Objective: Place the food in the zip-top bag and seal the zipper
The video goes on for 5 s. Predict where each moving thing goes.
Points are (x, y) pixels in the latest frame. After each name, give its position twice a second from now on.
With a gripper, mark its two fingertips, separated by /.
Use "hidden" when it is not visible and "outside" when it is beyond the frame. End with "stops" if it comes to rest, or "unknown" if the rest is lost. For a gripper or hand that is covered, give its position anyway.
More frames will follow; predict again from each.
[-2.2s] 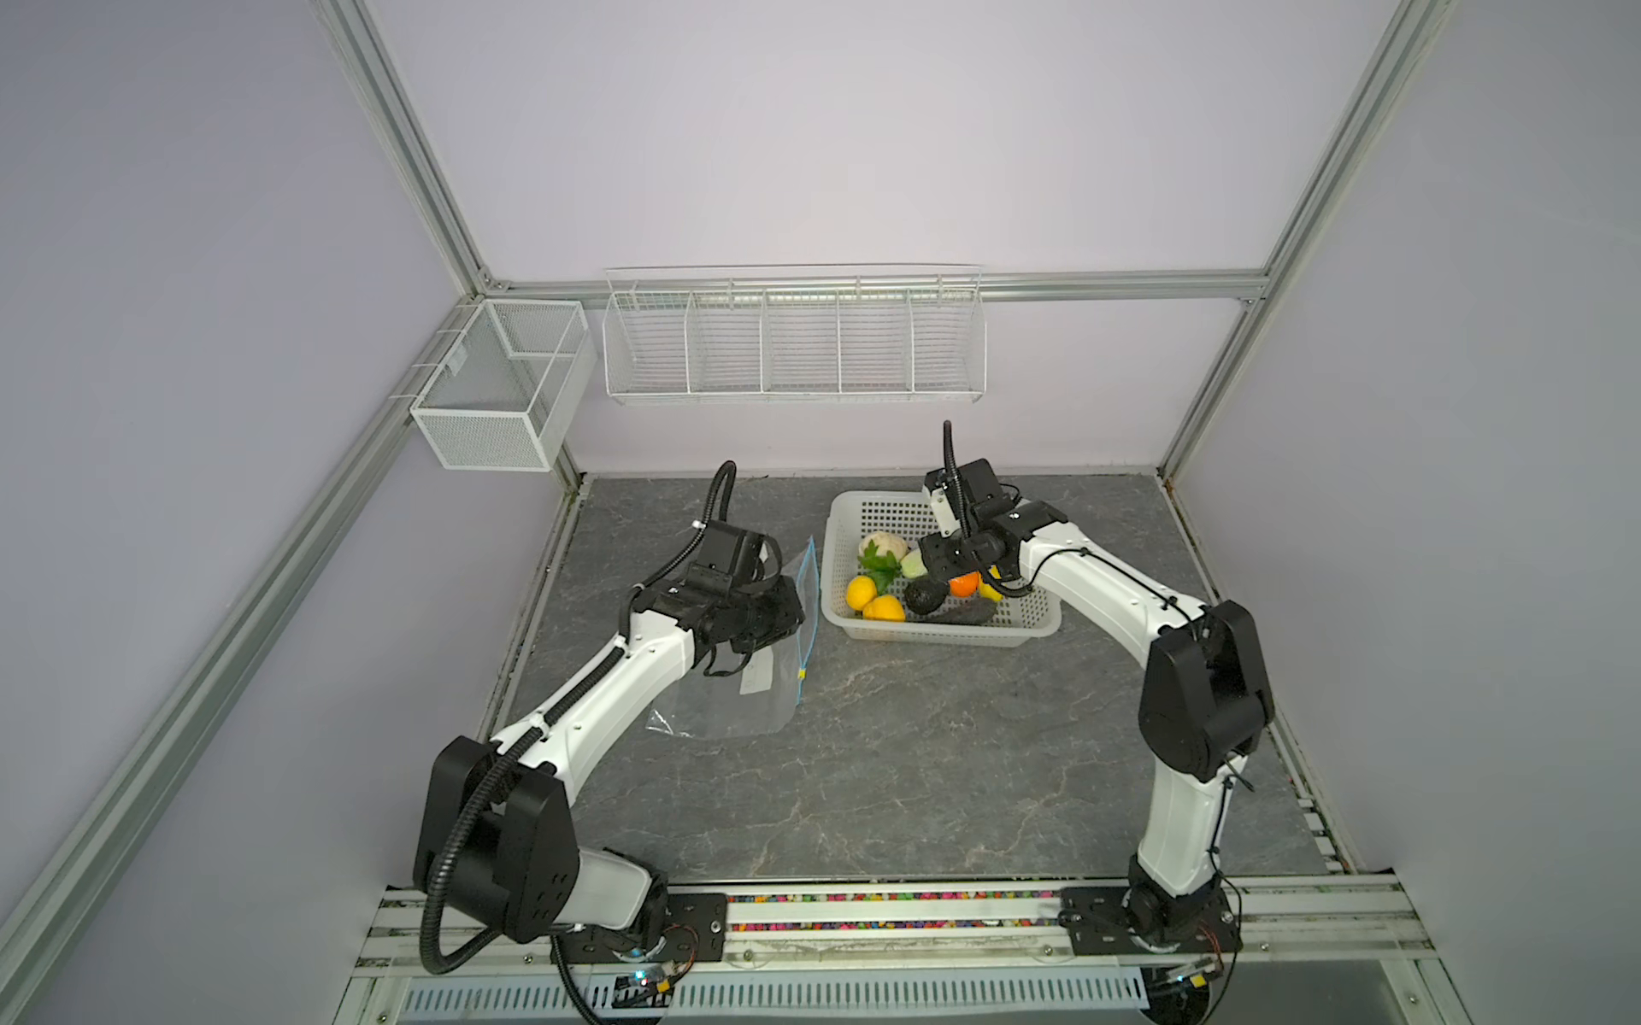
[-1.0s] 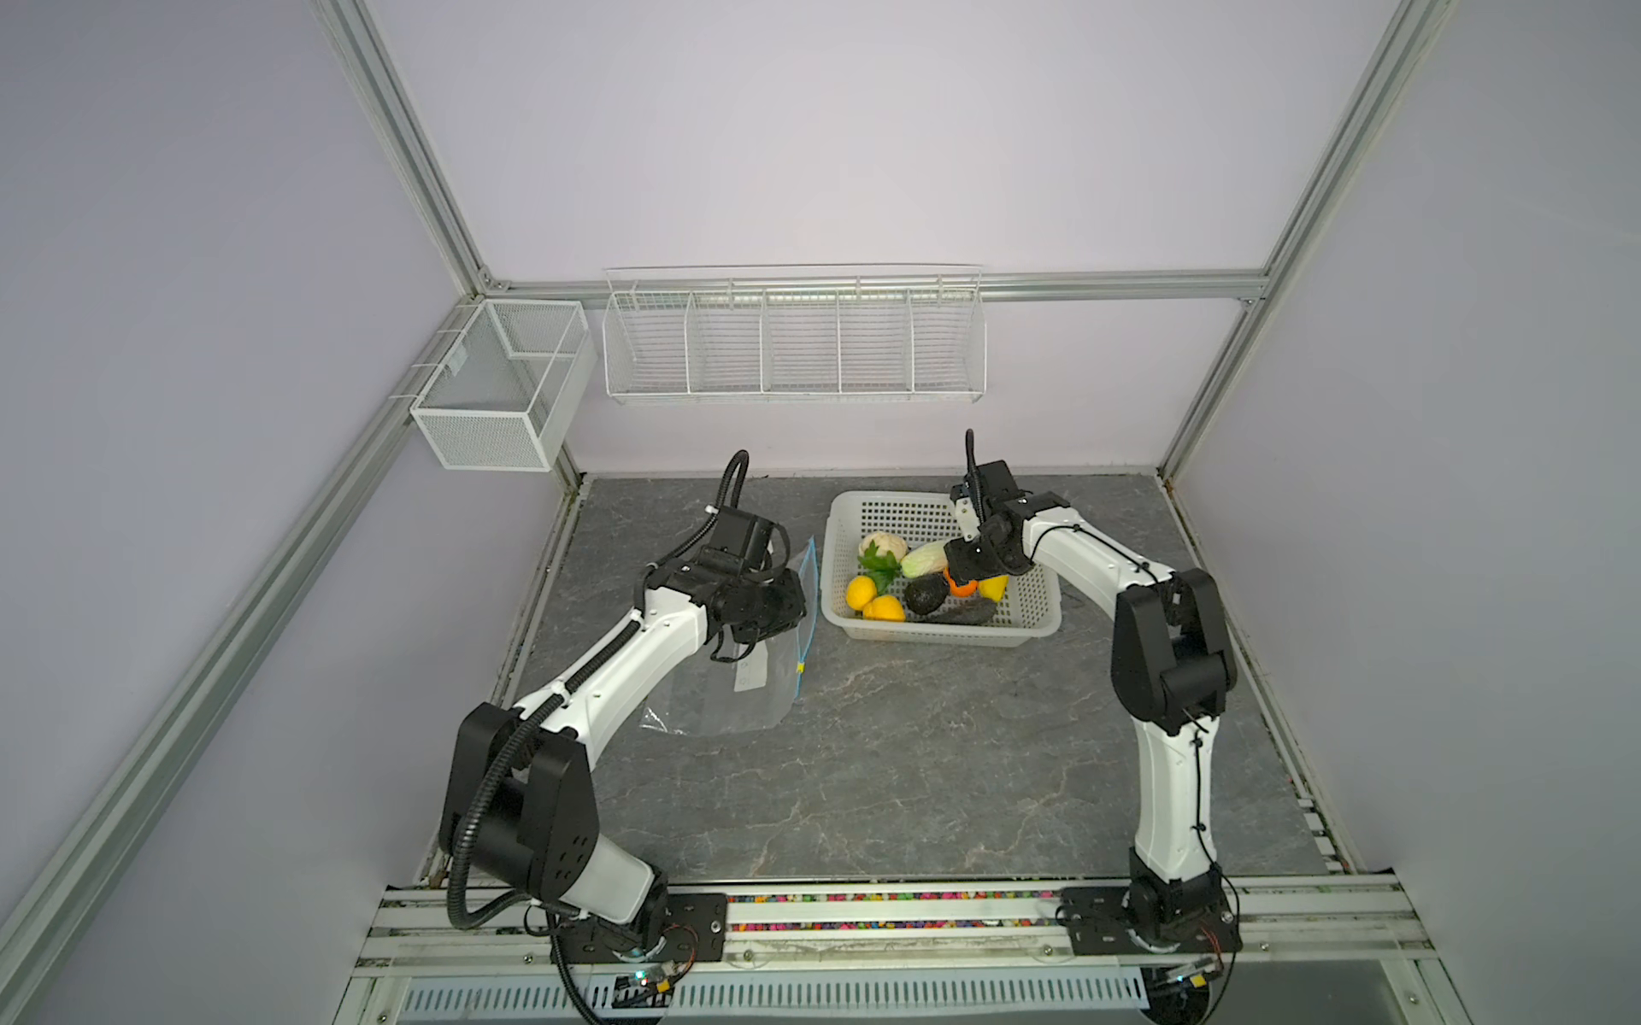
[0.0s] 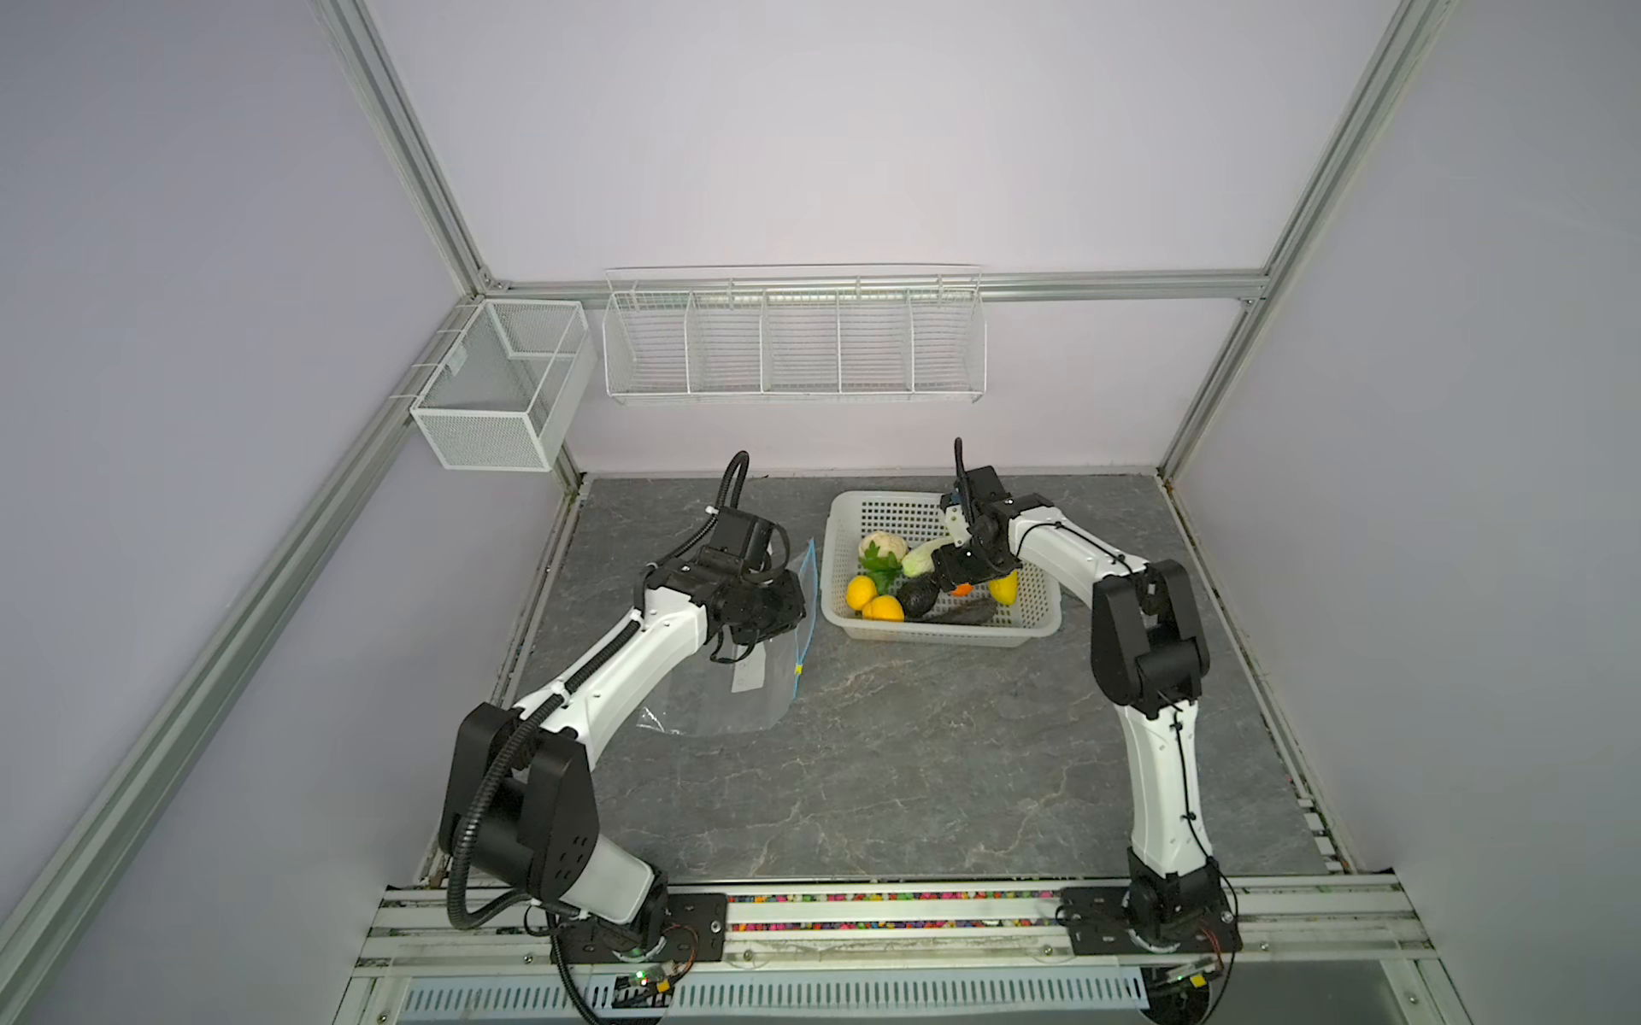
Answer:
orange fruit: (961, 582) (961, 582) (961, 580) (957, 573) (953, 566) (931, 558) (879, 550) (843, 549) (829, 556) (820, 564) (831, 584)
robot's right gripper: (939, 582)/(974, 574) (941, 581)/(971, 573) (942, 581)/(970, 574) (957, 570)/(986, 569) (955, 554)/(983, 556) (915, 548)/(939, 553) (857, 544)/(878, 551) (819, 531)/(837, 544) (804, 538)/(822, 553) (803, 553)/(822, 567) (815, 574)/(838, 586)

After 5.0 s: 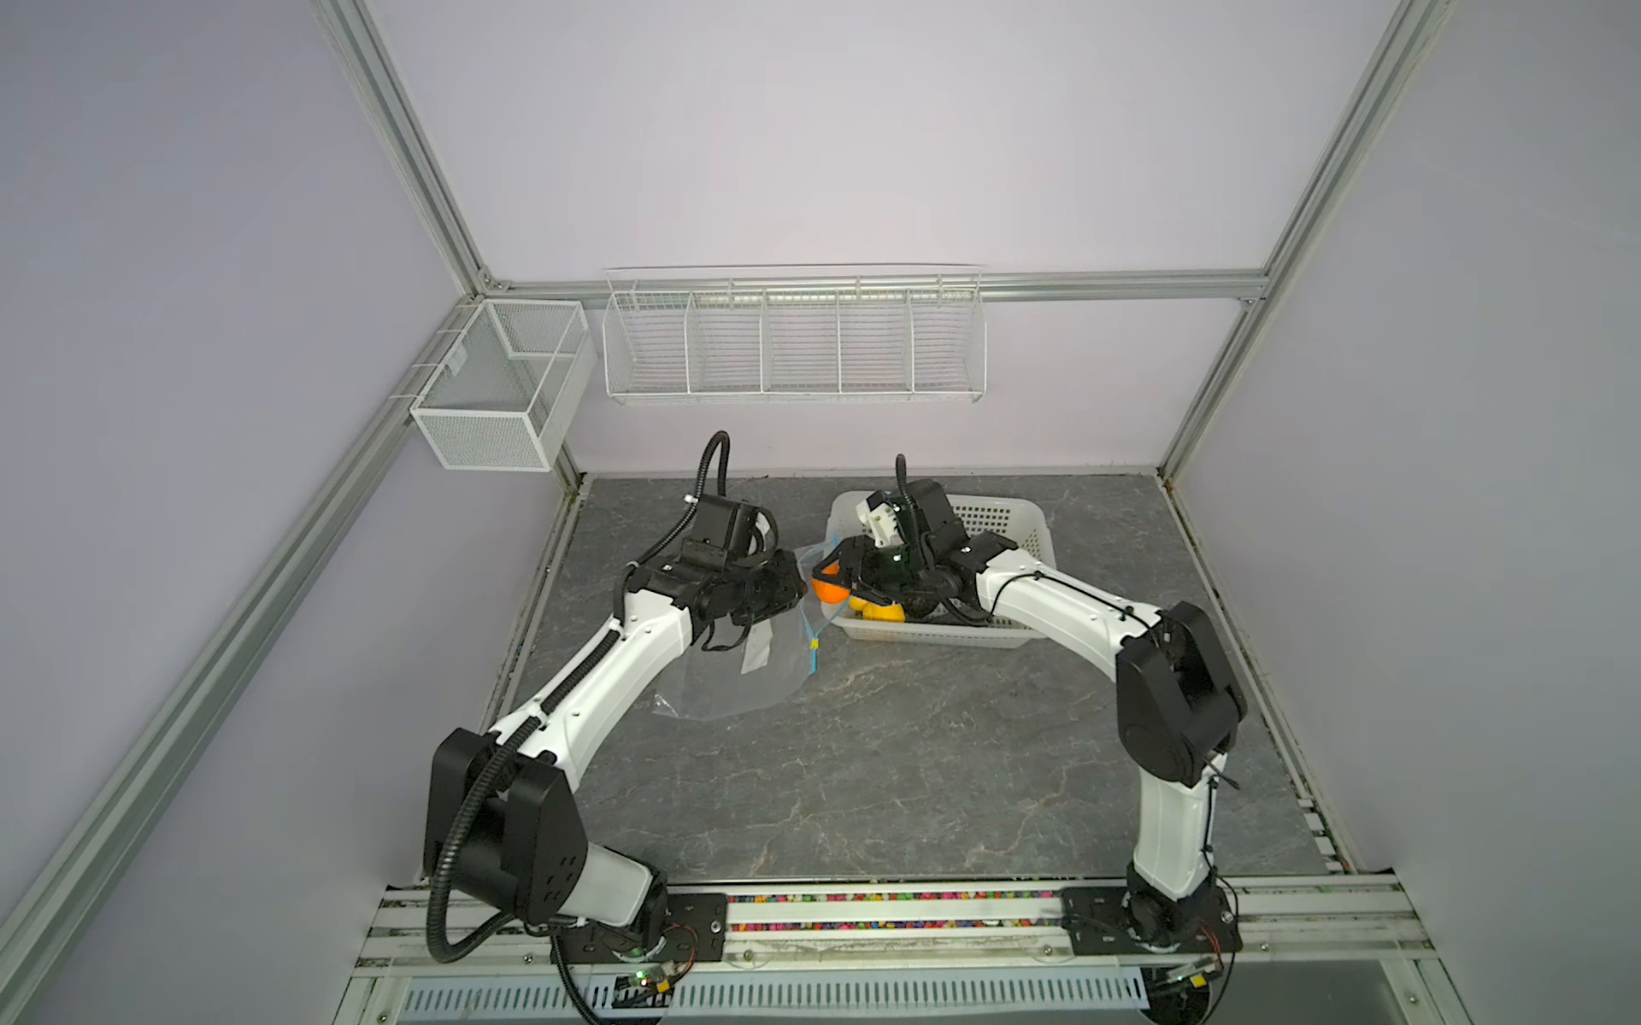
orange fruit: (831, 584) (821, 590) (811, 594) (803, 595) (790, 607) (781, 607) (769, 611) (740, 598) (724, 619) (716, 643) (711, 650)
robot's left gripper: (805, 589)/(805, 589) (804, 587)/(805, 587) (805, 591)/(805, 591) (798, 591)/(798, 591) (794, 590)/(795, 590) (793, 587)/(793, 587) (784, 587)/(785, 587) (758, 557)/(758, 557) (741, 562)/(741, 561) (761, 575)/(761, 574) (781, 601)/(781, 601)
robot's right gripper: (815, 574)/(838, 586) (812, 585)/(838, 594) (807, 587)/(840, 598) (818, 578)/(851, 587) (821, 584)/(852, 598) (803, 598)/(821, 606) (797, 590)/(801, 591) (788, 573)/(791, 574) (791, 581)/(793, 582) (803, 612)/(805, 613) (818, 644)/(820, 644)

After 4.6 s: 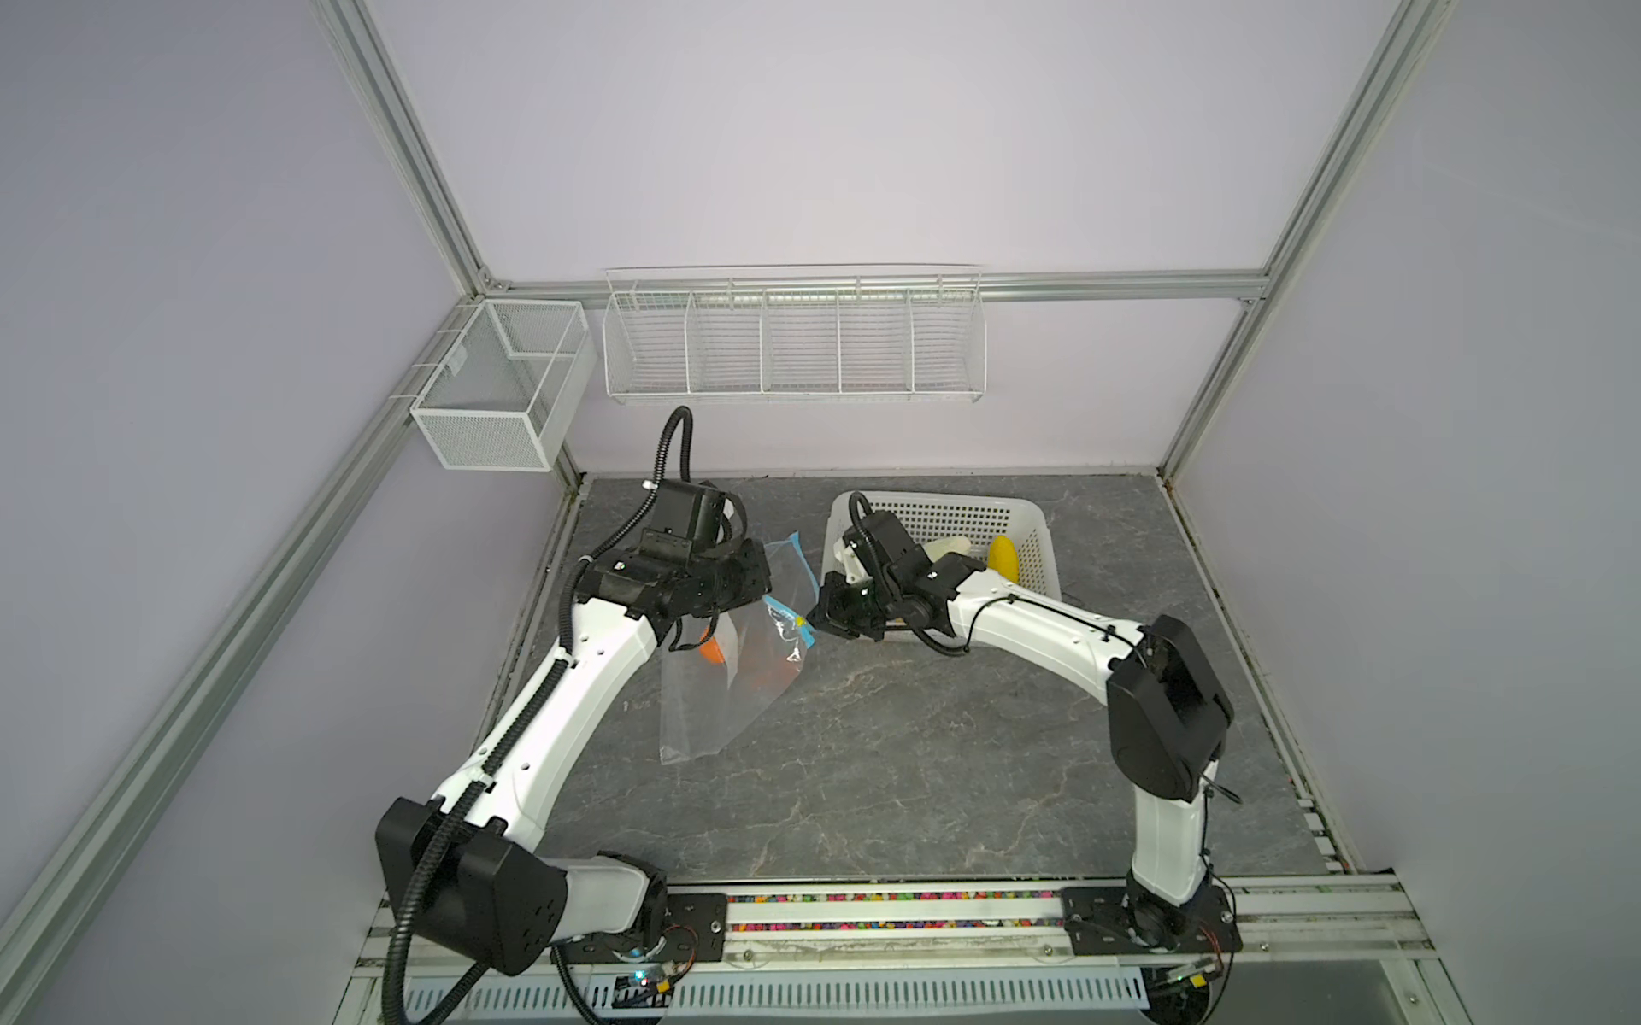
robot's left gripper: (766, 577)/(766, 577) (784, 603)/(785, 603) (792, 614)/(792, 614) (800, 612)/(800, 612) stops
robot's right gripper: (807, 621)/(809, 621) (818, 645)/(820, 646) (816, 634)/(838, 641) (858, 598)/(881, 603) (913, 568)/(937, 571) (975, 552)/(1000, 554) (994, 568)/(1020, 568) (988, 585)/(1021, 583) (993, 588)/(1014, 587) (997, 586)/(1013, 585) (1001, 556)/(1017, 556)

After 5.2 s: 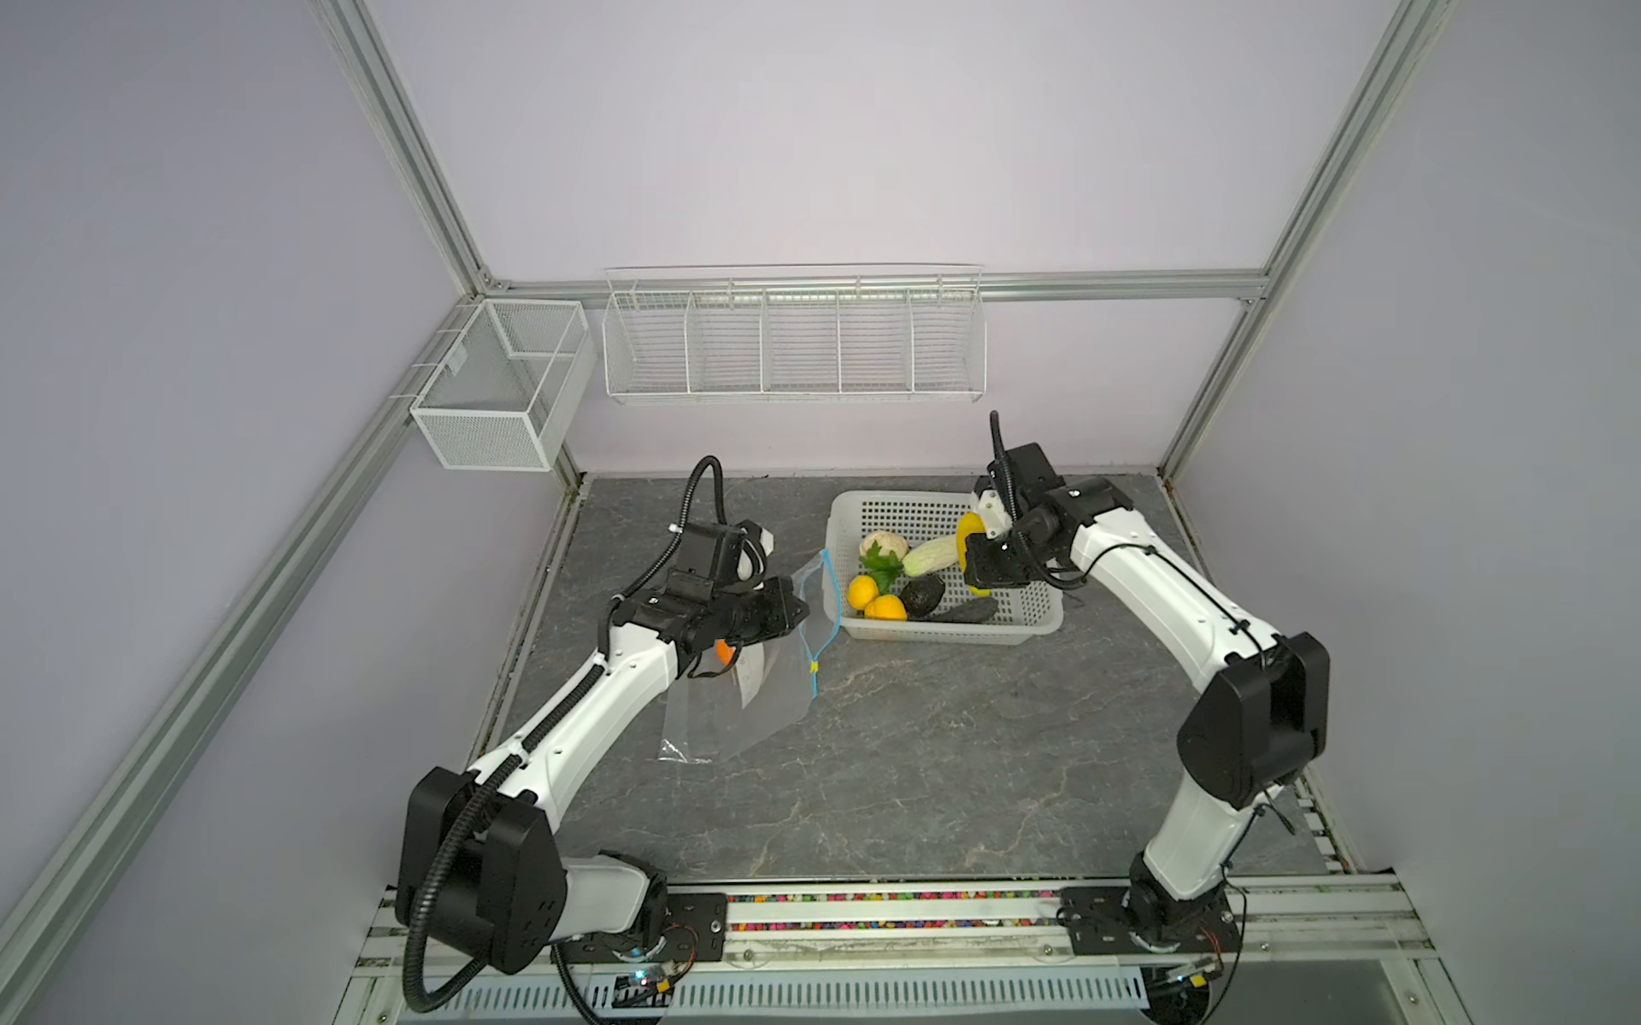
long yellow mango: (974, 553) (900, 594) (841, 610) (828, 607) (826, 605) (819, 610) (785, 638) (749, 669) stops
robot's right gripper: (968, 579)/(984, 578) (900, 620)/(911, 620) (841, 630)/(852, 633) (828, 627)/(839, 630) (825, 623)/(837, 627) (813, 618)/(832, 625) (809, 615)/(834, 624) (842, 603)/(870, 604) (889, 586)/(919, 582) (885, 599)/(915, 593) (872, 608)/(903, 601)

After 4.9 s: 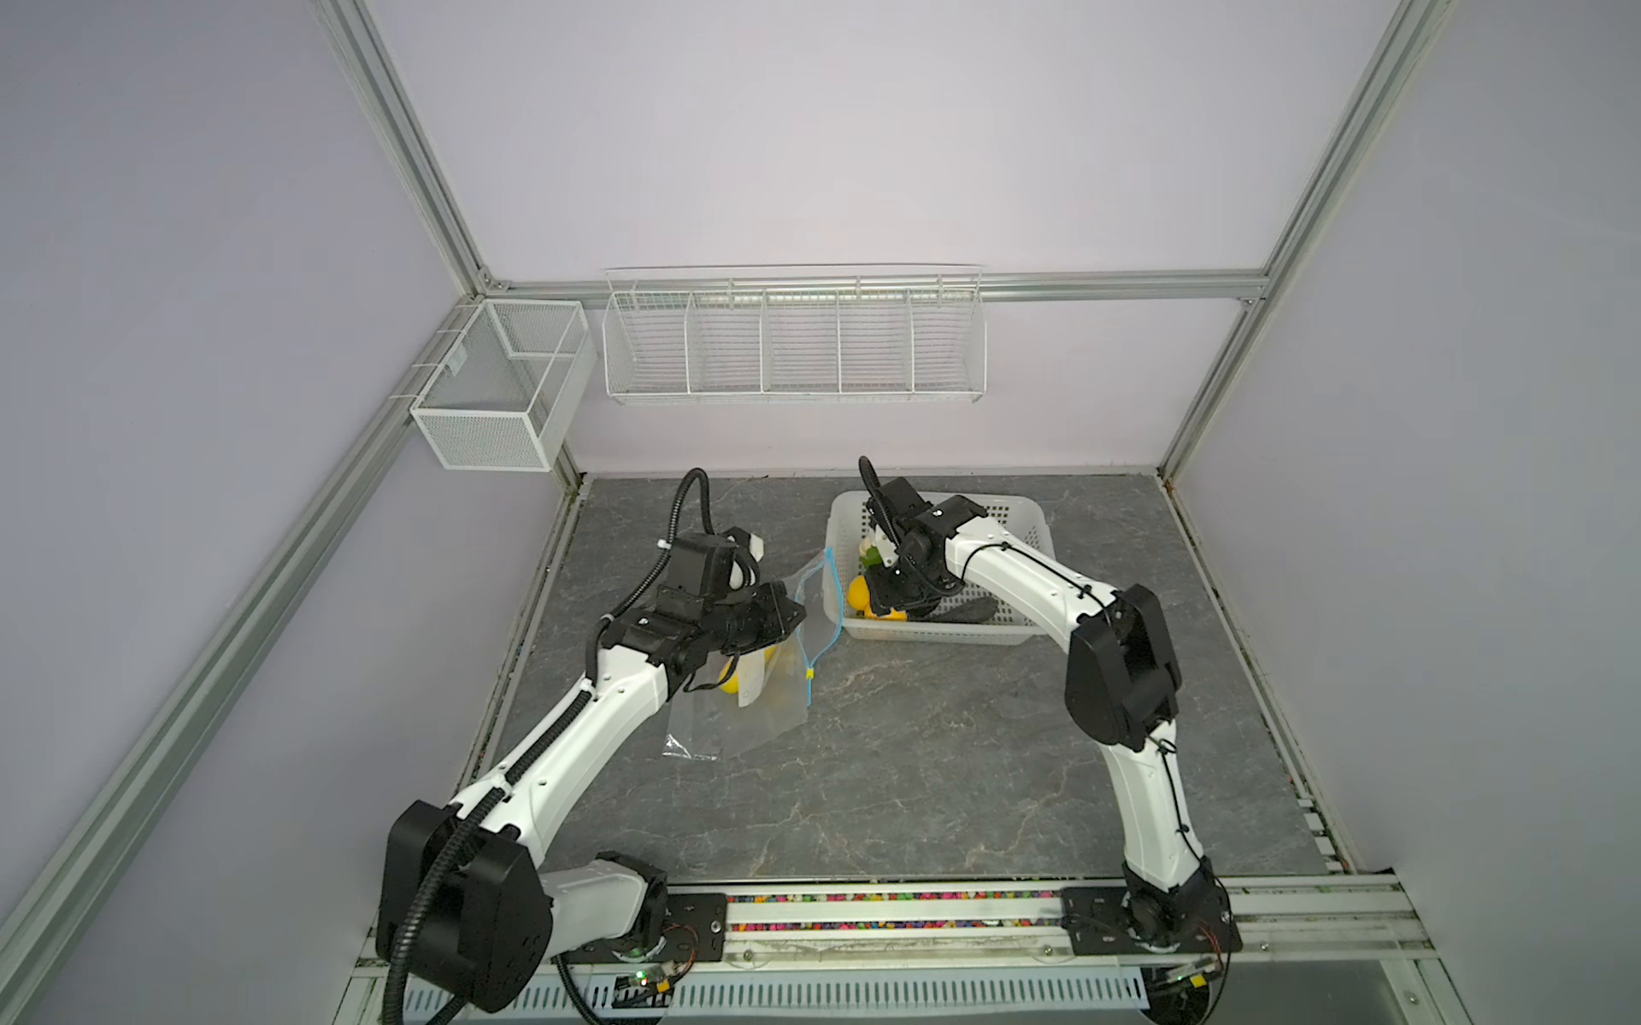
yellow-orange lemon: (885, 610) (887, 610) (890, 612) (892, 612) (895, 612) (895, 612) (897, 612) (905, 600) (914, 587) (909, 572) (860, 567)
robot's right gripper: (874, 608)/(905, 601) (864, 610)/(906, 600) (865, 620)/(909, 608) (869, 624)/(907, 614) (871, 622)/(907, 613) (873, 614)/(908, 605) (878, 610)/(912, 601) (884, 597)/(918, 589) (891, 580)/(926, 575) (886, 564)/(921, 562) (836, 557)/(869, 557)

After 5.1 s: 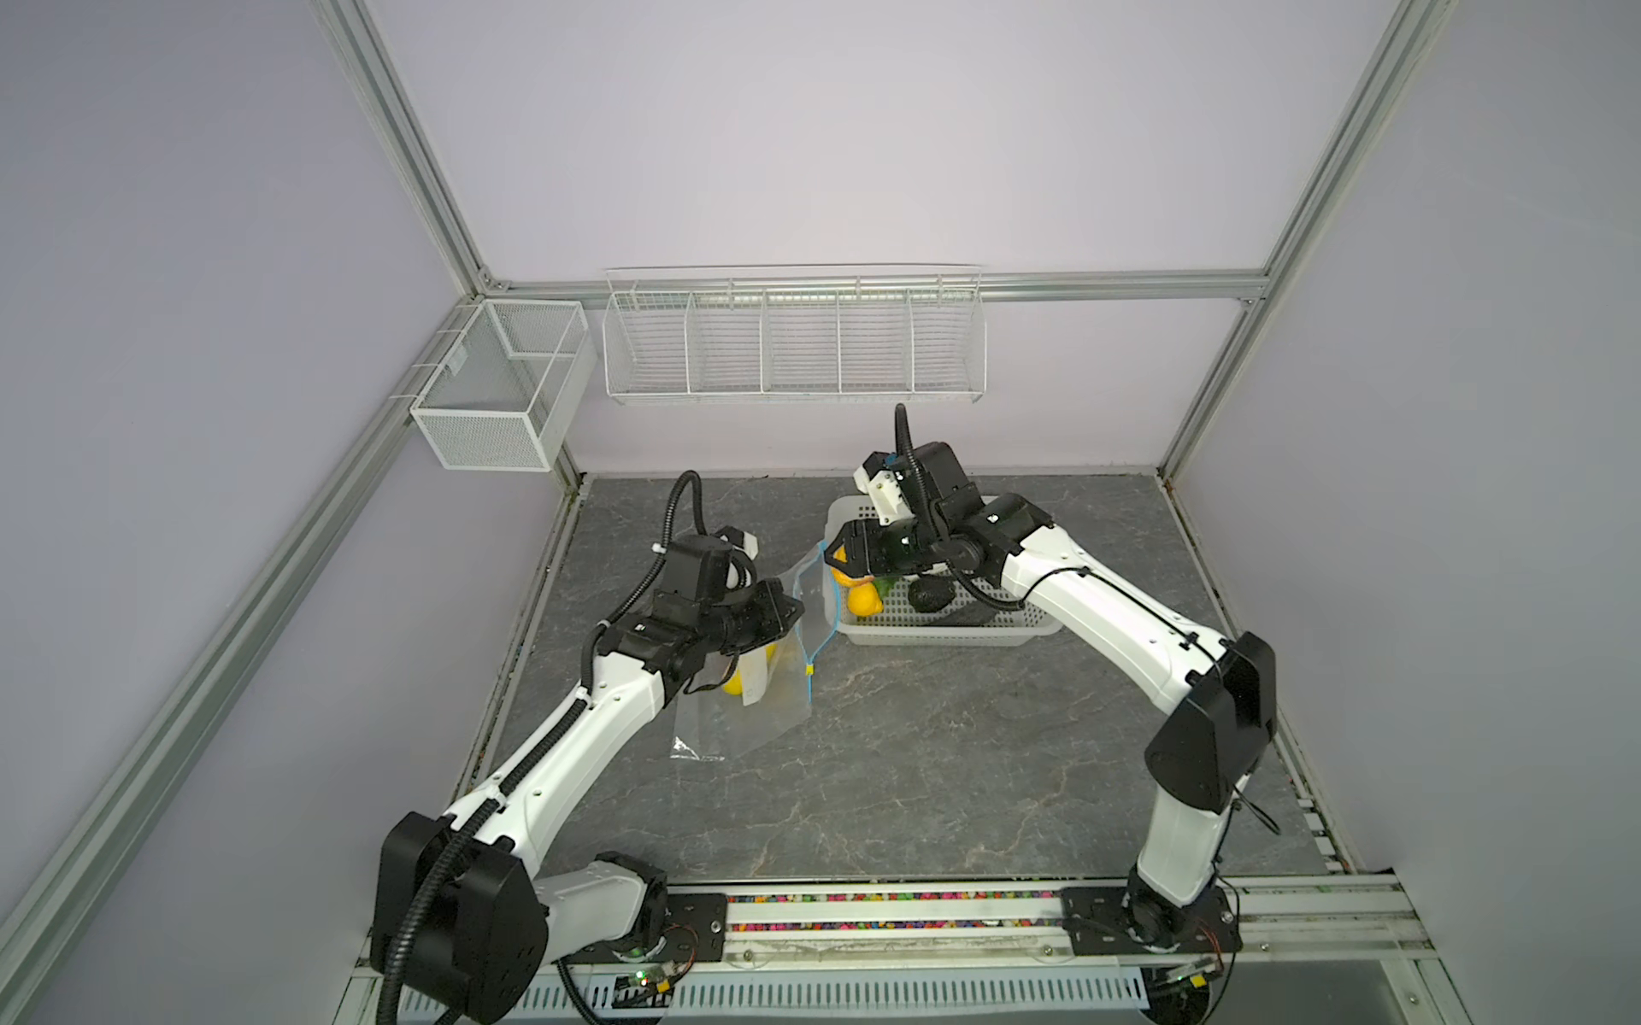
yellow-orange lemon: (849, 566) (827, 586) (822, 601) (822, 601) (820, 594) (818, 588) (819, 606) (804, 623) (773, 632) stops
robot's right gripper: (827, 557)/(859, 556) (804, 583)/(835, 583) (797, 592)/(827, 591) (807, 598)/(838, 596) (823, 574)/(853, 573) (800, 575)/(828, 576) (797, 596)/(825, 597) (795, 607)/(834, 606) (803, 596)/(842, 594) (822, 601)/(847, 604) (821, 610)/(828, 611)

